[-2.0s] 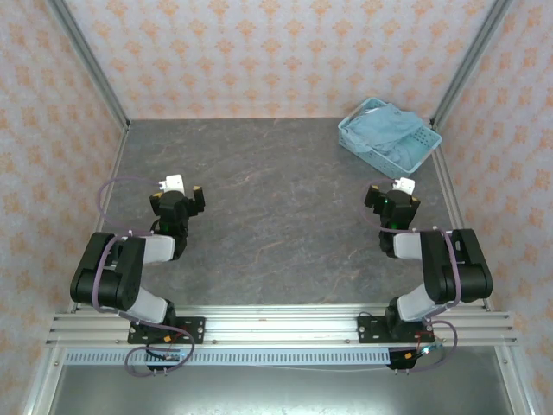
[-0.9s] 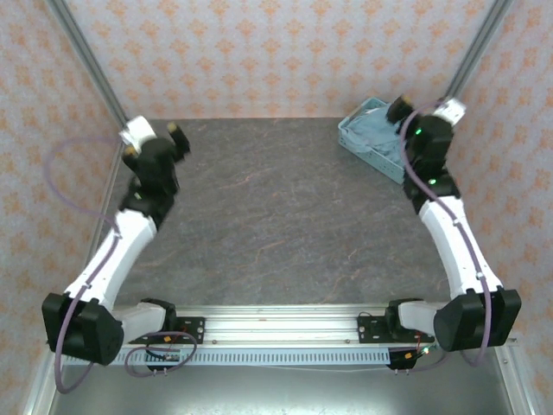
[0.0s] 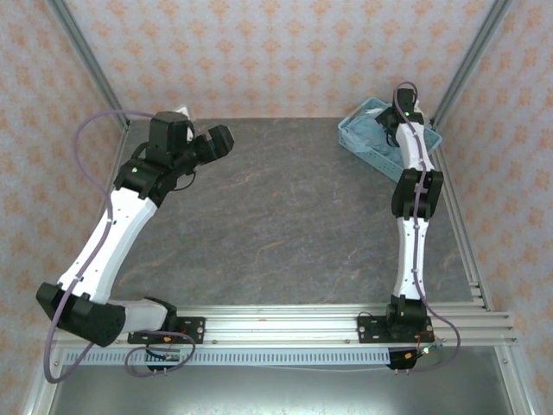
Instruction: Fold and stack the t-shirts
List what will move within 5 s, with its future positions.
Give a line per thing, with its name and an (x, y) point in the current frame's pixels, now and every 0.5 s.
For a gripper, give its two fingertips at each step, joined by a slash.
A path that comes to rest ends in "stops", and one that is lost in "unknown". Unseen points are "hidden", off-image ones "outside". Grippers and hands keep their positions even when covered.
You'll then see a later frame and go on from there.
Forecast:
light blue t-shirt: (383, 136) (384, 131) (397, 54) (282, 206) (254, 225) (249, 229) (256, 228) (270, 226) (275, 225) stops
robot's left gripper: (200, 146)/(227, 136) (193, 163)/(218, 154) (183, 168)/(210, 158) (167, 178)/(198, 167) (180, 212)/(210, 204) (183, 217)/(210, 215) (169, 216)/(185, 212) (182, 223)/(199, 219) (165, 257)/(185, 249) (182, 270)/(194, 262) (192, 259)/(192, 259)
robot's right gripper: (381, 120)/(397, 132) (395, 101)/(395, 101) outside (246, 141)/(258, 139) (280, 199)/(301, 200) (296, 239)/(315, 240) (313, 237)/(313, 237) (348, 194)/(351, 195) (347, 216)/(362, 220) (347, 248)/(362, 255) (353, 268)/(360, 272)

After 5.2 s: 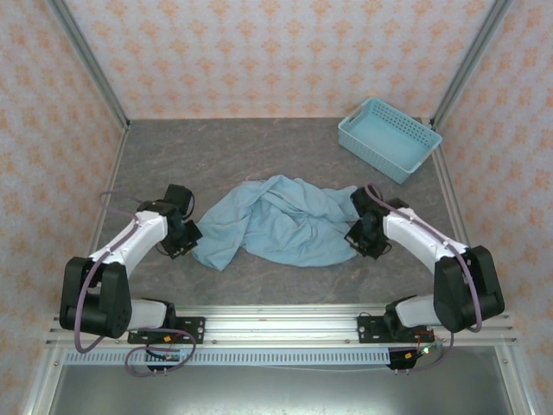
light blue t-shirt: (276, 222) (277, 220) (279, 223) (280, 224) (281, 226) (284, 228) (286, 228) (294, 196) (247, 150) (232, 169) (228, 133)
robot's left gripper: (191, 247)/(191, 247) (191, 242)/(191, 242) (191, 244)/(191, 244) (191, 246)/(191, 246) (192, 254)/(193, 253) (182, 261)/(201, 250) (200, 258)/(208, 254) (200, 186)/(200, 186) (122, 101)/(122, 101) (113, 65)/(113, 65) (103, 37)/(103, 37)
robot's right gripper: (356, 251)/(356, 251) (366, 244)/(366, 244) (360, 258)/(367, 263) (359, 268)/(374, 280) (366, 277)/(367, 277) (371, 251)/(371, 251) (369, 251)/(369, 251) (364, 175)/(364, 175) (378, 110)/(378, 110) (356, 86)/(356, 86) (323, 48)/(323, 48)

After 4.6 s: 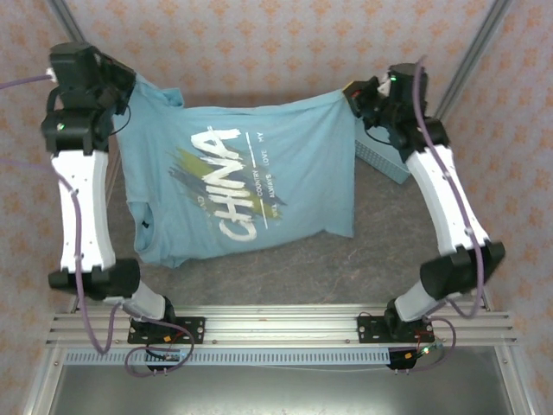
light blue t-shirt: (232, 176) (227, 122) (232, 103) (249, 184) (254, 203) (262, 213) (262, 213) (264, 209) (266, 200) (266, 195) (265, 193)
robot's left gripper: (125, 72)/(125, 72) (85, 18)/(85, 18) (140, 126)/(140, 126) (195, 257)/(195, 257) (188, 279)/(188, 279) (187, 284)/(187, 284) (210, 288)/(210, 288) (203, 271)/(203, 271) (184, 234)/(184, 234) (189, 202)/(189, 202) (197, 187)/(197, 187)
robot's right gripper: (342, 90)/(342, 90) (331, 29)/(331, 29) (342, 92)/(342, 92) (343, 215)/(343, 215) (361, 241)/(361, 241) (374, 262)/(374, 262) (374, 259)/(374, 259) (377, 261)/(377, 261) (373, 246)/(373, 246) (365, 220)/(365, 220) (362, 213)/(362, 213)

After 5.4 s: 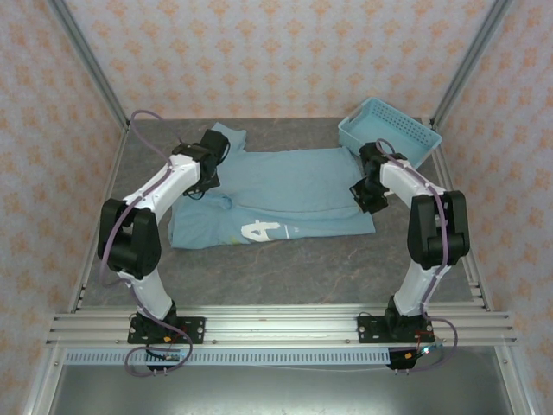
robot's left gripper: (196, 185)/(196, 185) (184, 183)/(200, 179) (189, 199)/(207, 190) (199, 210)/(217, 192) (202, 192)/(218, 175) (203, 175)/(217, 160) (196, 195)/(210, 177) (203, 183)/(215, 166) (210, 176)/(223, 162) (230, 182)/(246, 178) (232, 189)/(245, 188)
robot's right gripper: (360, 207)/(360, 207) (354, 186)/(363, 198) (352, 187)/(365, 203) (344, 194)/(356, 211) (343, 179)/(352, 193) (345, 167)/(352, 178) (336, 166)/(349, 182) (334, 175)/(347, 190) (336, 178)/(348, 192) (337, 187)/(349, 198) (338, 187)/(351, 198)

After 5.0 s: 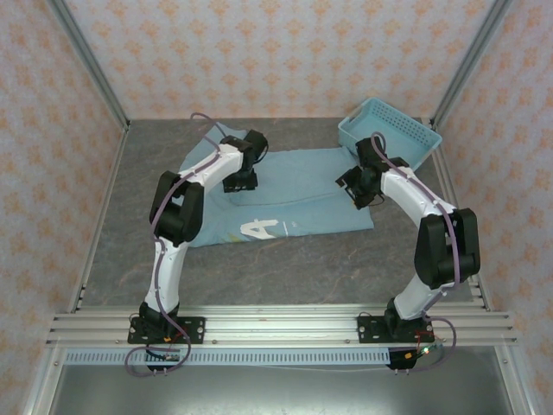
robot's left gripper: (232, 189)/(245, 188) (233, 194)/(243, 194) (237, 191)/(237, 191) (236, 177)/(236, 177) (203, 195)/(222, 192) (162, 253)/(175, 237) (167, 253)/(172, 235) (170, 250)/(170, 243) (164, 248)/(164, 247) (173, 254)/(173, 240) (170, 242)/(170, 240)
robot's right gripper: (338, 187)/(351, 198) (331, 181)/(343, 193) (331, 178)/(342, 190) (331, 179)/(342, 191) (337, 192)/(349, 203) (354, 209)/(368, 221) (355, 214)/(369, 225) (357, 222)/(368, 230) (364, 228)/(364, 228) stops

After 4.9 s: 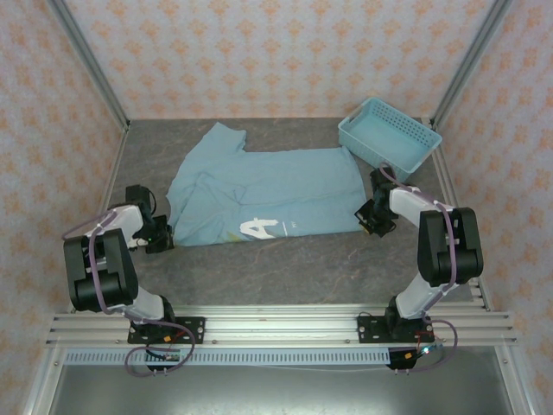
light blue t-shirt: (264, 191) (259, 196) (261, 204) (261, 205) (257, 207) (252, 214) (253, 222) (253, 232) stops
robot's left gripper: (172, 243)/(172, 240) (162, 252)/(162, 252) (158, 270)/(160, 257) (170, 244)/(176, 231) (173, 253)/(179, 245) (155, 262)/(163, 253) (149, 265)/(157, 257) (142, 279)/(150, 271) (153, 202)/(166, 192) (194, 154)/(209, 150) (207, 153)/(225, 151)
robot's right gripper: (363, 228)/(363, 228) (366, 229)/(366, 229) (367, 242)/(367, 242) (360, 221)/(366, 224) (351, 229)/(355, 231) (352, 240)/(358, 243) (355, 247)/(361, 249) (353, 271)/(359, 274) (342, 219)/(355, 224) (337, 184)/(350, 188) (336, 184)/(349, 188)

